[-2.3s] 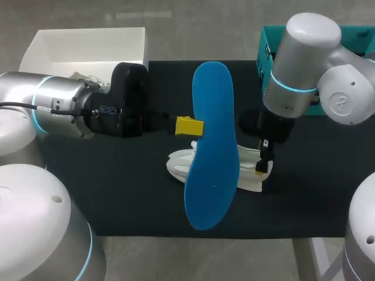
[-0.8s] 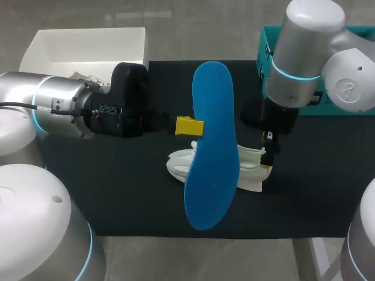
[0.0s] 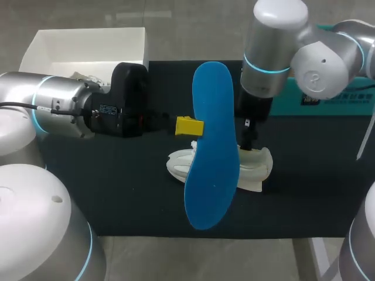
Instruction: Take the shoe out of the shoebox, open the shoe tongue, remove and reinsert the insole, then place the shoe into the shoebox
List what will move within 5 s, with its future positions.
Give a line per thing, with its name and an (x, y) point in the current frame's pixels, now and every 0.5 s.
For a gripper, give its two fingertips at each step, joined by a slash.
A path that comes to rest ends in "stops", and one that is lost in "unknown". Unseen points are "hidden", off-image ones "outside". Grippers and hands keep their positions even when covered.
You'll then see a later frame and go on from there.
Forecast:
white sneaker: (220, 166) (220, 166) (220, 166) (218, 161) (215, 148) (213, 138) (212, 132) (212, 136) (213, 141) stops
robot's right gripper: (246, 152)/(249, 129) (236, 154)/(239, 132) (227, 160)/(229, 143) (228, 153)/(228, 151) (222, 141)/(223, 140) (220, 134)/(221, 134) (220, 130)/(222, 129) (220, 132)/(222, 132) (217, 138)/(218, 138) (210, 126)/(221, 129) (219, 124)/(240, 131)

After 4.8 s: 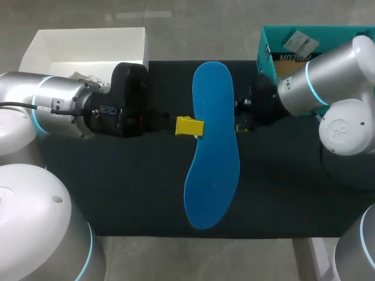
blue and black insole: (213, 146) (213, 146) (202, 131) (200, 110) (200, 106) (206, 95) (205, 92) (207, 91) (214, 91) (218, 94) (218, 96)
robot's left gripper: (202, 127)/(202, 127) (202, 127)/(202, 127) (192, 121)/(192, 121) (191, 107)/(191, 107) (192, 104)/(192, 104) (197, 95)/(197, 95) (193, 96)/(193, 96) (192, 92)/(192, 92) (203, 99)/(203, 99) (209, 100)/(209, 100) (212, 105)/(211, 106)
robot's right gripper: (216, 123)/(235, 129) (219, 110)/(238, 122) (232, 96)/(241, 116) (234, 93)/(240, 113) (229, 94)/(234, 116) (231, 88)/(236, 110) (234, 83)/(239, 105) (237, 69)/(244, 90) (227, 69)/(233, 88) (227, 77)/(229, 86) (227, 80)/(227, 81)

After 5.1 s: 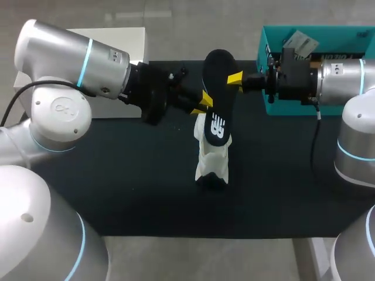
blue and black insole: (219, 97) (217, 101) (216, 105) (215, 109) (214, 109) (214, 109) (213, 111) (213, 113) (214, 107) (215, 97) (213, 91)
robot's left gripper: (211, 105)/(209, 108) (206, 80)/(185, 99) (212, 69)/(180, 83) (213, 65)/(178, 72) (219, 67)/(182, 66) (222, 65)/(185, 62) (224, 57)/(187, 61) (206, 50)/(172, 65) (196, 48)/(171, 70) (191, 56)/(175, 82) (205, 64)/(197, 84)
robot's right gripper: (227, 81)/(228, 82) (226, 91)/(226, 92) (223, 92)/(223, 93) (222, 93)/(222, 95) (220, 92)/(220, 93) (220, 93)/(220, 94) (219, 94)/(220, 95) (219, 97)/(219, 98) (225, 94)/(225, 95) (230, 80)/(230, 82) (222, 78)/(222, 79)

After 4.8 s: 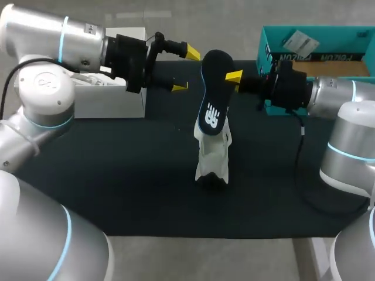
blue and black insole: (216, 91) (211, 92) (211, 93) (207, 97) (205, 100) (205, 100) (205, 100) (207, 101) (207, 101) (205, 118) (196, 118)
robot's left gripper: (199, 59)/(188, 84) (210, 69)/(206, 82) (214, 80)/(213, 83) (209, 82)/(209, 83) (199, 84)/(198, 85) (201, 89)/(201, 90) (201, 88)/(201, 89) (202, 88)/(202, 90) (202, 88)/(202, 89) (203, 109)/(202, 110) (195, 112)/(194, 113)
robot's right gripper: (226, 77)/(226, 79) (220, 77)/(220, 79) (221, 79)/(221, 81) (223, 84)/(223, 94) (240, 87)/(246, 110) (250, 108)/(259, 129) (290, 111)/(302, 131) (293, 112)/(307, 132) stops

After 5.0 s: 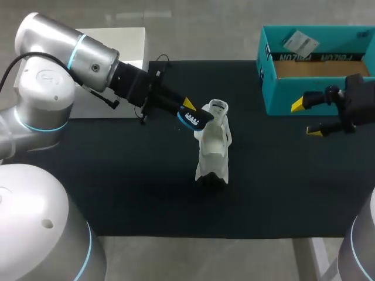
blue and black insole: (196, 118) (203, 138) (205, 143) (206, 142) (204, 139) (201, 138) (204, 135) (207, 126) (210, 127) (216, 134) (223, 141)
robot's left gripper: (195, 112)/(194, 113) (201, 131)/(200, 133) (203, 138)/(202, 139) (204, 138)/(204, 139) (203, 132)/(203, 133) (198, 132)/(197, 133) (201, 135)/(200, 136) (205, 123)/(205, 124) (214, 125)/(213, 126) (219, 132)/(219, 134) (227, 138)/(227, 139)

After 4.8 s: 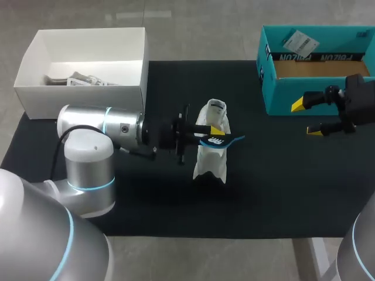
blue and black insole: (220, 141) (228, 141) (229, 136) (228, 133) (231, 140) (232, 139) (228, 130) (220, 130) (217, 138) (215, 143) (212, 148)
robot's left gripper: (225, 137)/(225, 138) (228, 137)/(228, 138) (228, 133)/(228, 134) (232, 129)/(232, 131) (231, 136)/(231, 138) (226, 135)/(226, 136) (228, 127)/(228, 128) (222, 127)/(222, 129) (215, 143)/(215, 144) (214, 145)/(214, 146) (212, 146)/(212, 147)

